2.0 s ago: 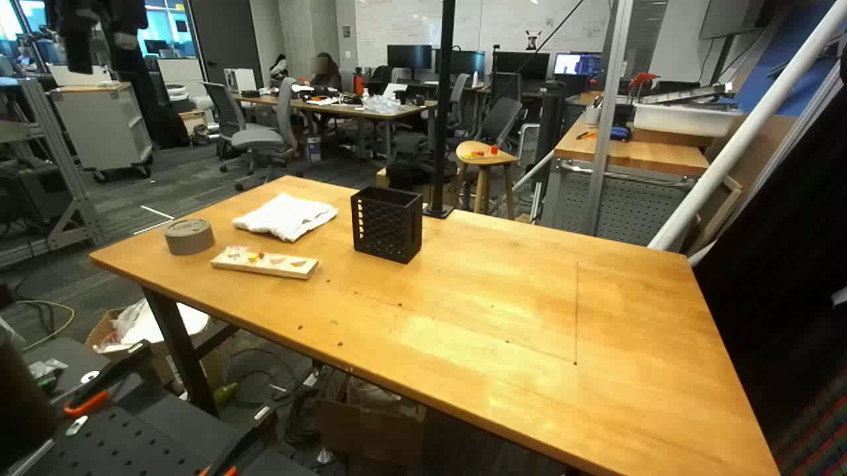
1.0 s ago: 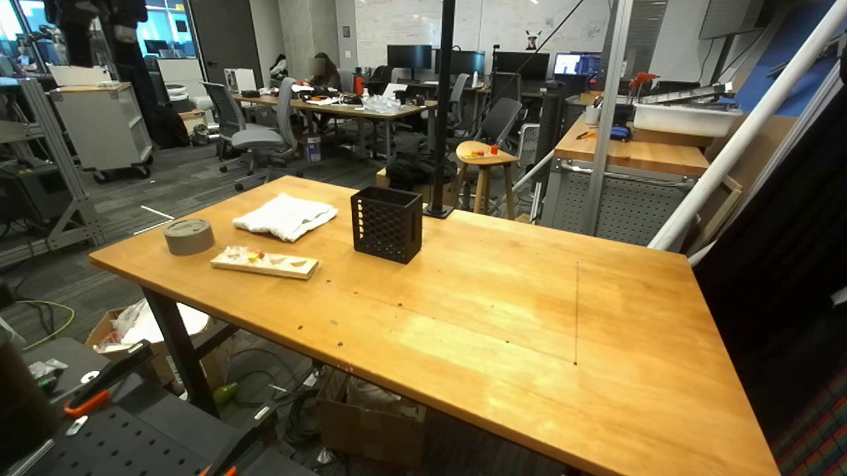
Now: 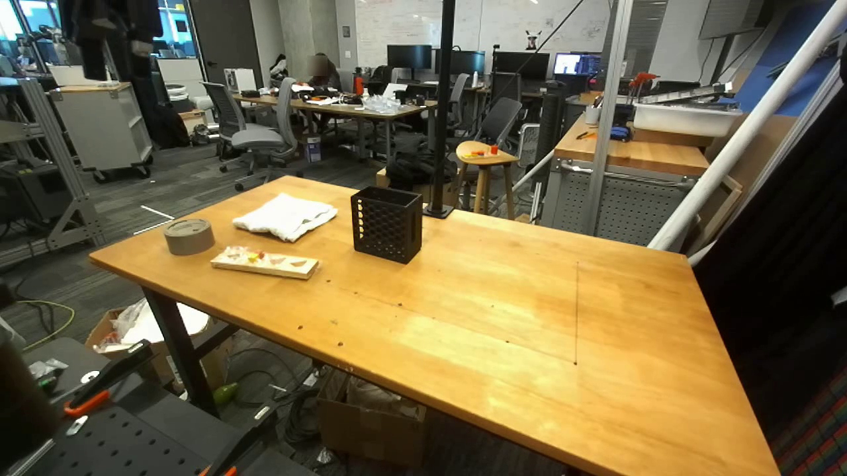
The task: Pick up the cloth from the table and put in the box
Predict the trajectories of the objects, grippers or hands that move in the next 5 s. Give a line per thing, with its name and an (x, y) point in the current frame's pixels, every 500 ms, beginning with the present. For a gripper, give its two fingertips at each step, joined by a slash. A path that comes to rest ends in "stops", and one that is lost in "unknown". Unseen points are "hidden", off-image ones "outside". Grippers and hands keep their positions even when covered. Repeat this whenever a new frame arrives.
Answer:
white cloth: (285, 217) (285, 217) (285, 217) (285, 217) (285, 217) (285, 217) (285, 217) (283, 215) (281, 213) (282, 200) (298, 166)
gripper: (142, 78)/(101, 81) (203, 95)/(160, 102) (236, 112)/(194, 119) (254, 138)/(215, 145) (282, 154)/(246, 163) (300, 181)/(266, 189) (305, 211)/(272, 216) (293, 224)/(267, 226) (282, 216)/(276, 216) (289, 197)/(284, 197) (306, 161)/(301, 161)

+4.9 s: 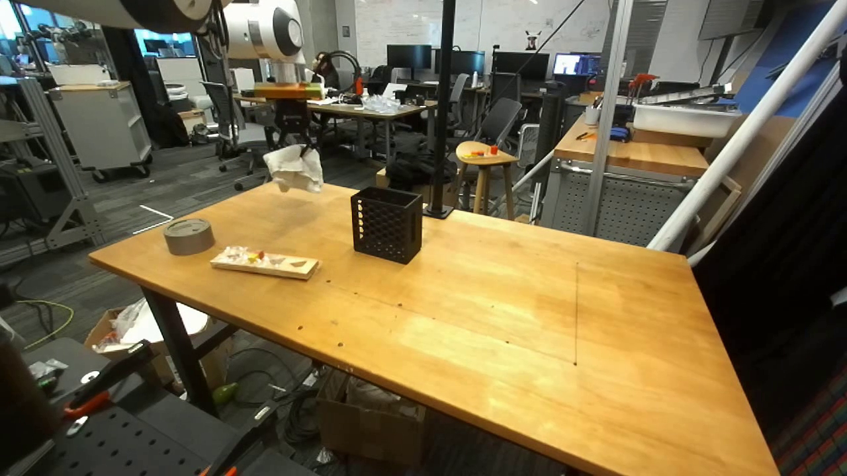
white cloth: (294, 168) (328, 155) (358, 163) (373, 178) (374, 188) (375, 197) (375, 197) (372, 197) stops
gripper: (303, 165)/(297, 165) (336, 150)/(330, 150) (374, 155)/(368, 156) (390, 175)/(383, 176) (390, 186)/(384, 187) (381, 205)/(375, 204) (373, 215)/(368, 214) (375, 213)/(365, 211) (371, 184)/(336, 182) (359, 168)/(325, 168) (356, 169)/(347, 169)

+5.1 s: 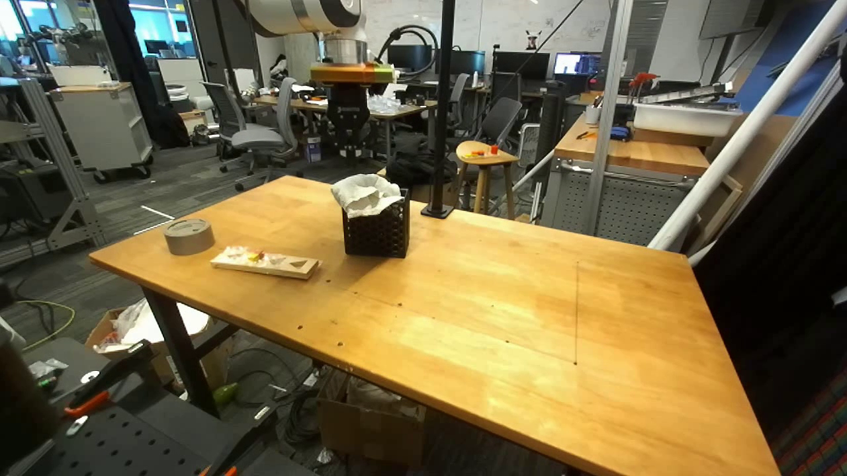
gripper: (356, 169)/(351, 169) (360, 189)/(360, 189) (370, 197)/(370, 197) (379, 201)/(378, 201) (377, 215)/(377, 215) (373, 225)/(372, 225) (371, 221)/(370, 221) (368, 185)/(368, 185) (359, 156)/(359, 156) (347, 168)/(347, 168) (350, 179)/(350, 179)

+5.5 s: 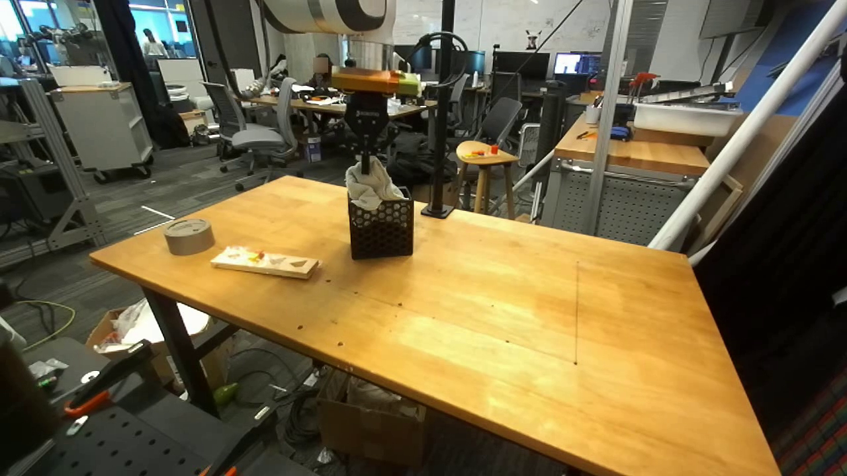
white cloth: (373, 190) (375, 192) (375, 197) (375, 209) (377, 216) (375, 217) (369, 219) stops
gripper: (366, 175)/(366, 175) (376, 182)/(376, 182) (382, 195)/(381, 195) (379, 215)/(378, 215) (375, 224)/(375, 224) (375, 224)/(375, 224) (368, 213)/(368, 213) (353, 195)/(353, 195) (342, 176)/(342, 176) (336, 182)/(335, 182) (340, 194)/(340, 194)

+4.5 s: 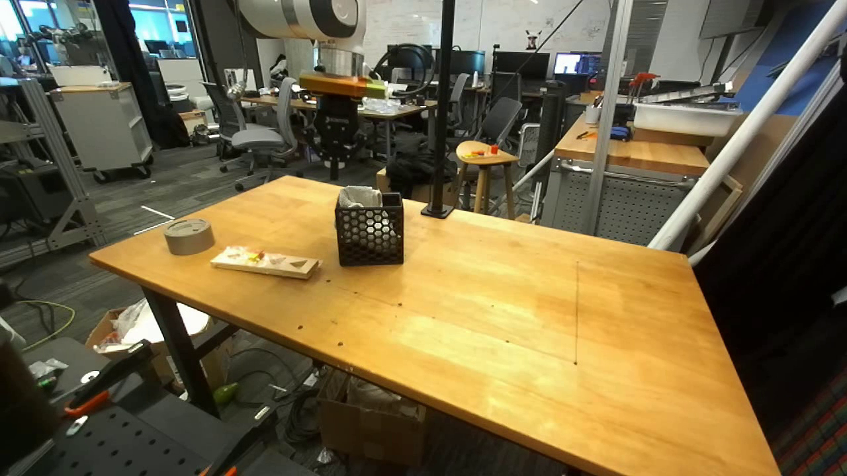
white cloth: (365, 218) (365, 218) (368, 222) (369, 228) (370, 233) stops
gripper: (336, 182)/(335, 182) (339, 194)/(339, 193) (351, 204)/(350, 204) (352, 212)/(352, 212) (361, 227)/(361, 227) (361, 233)/(361, 233) (361, 239)/(361, 239) (367, 222)/(366, 222) (373, 181)/(372, 181) (366, 146)/(362, 146) (363, 140)/(348, 140)

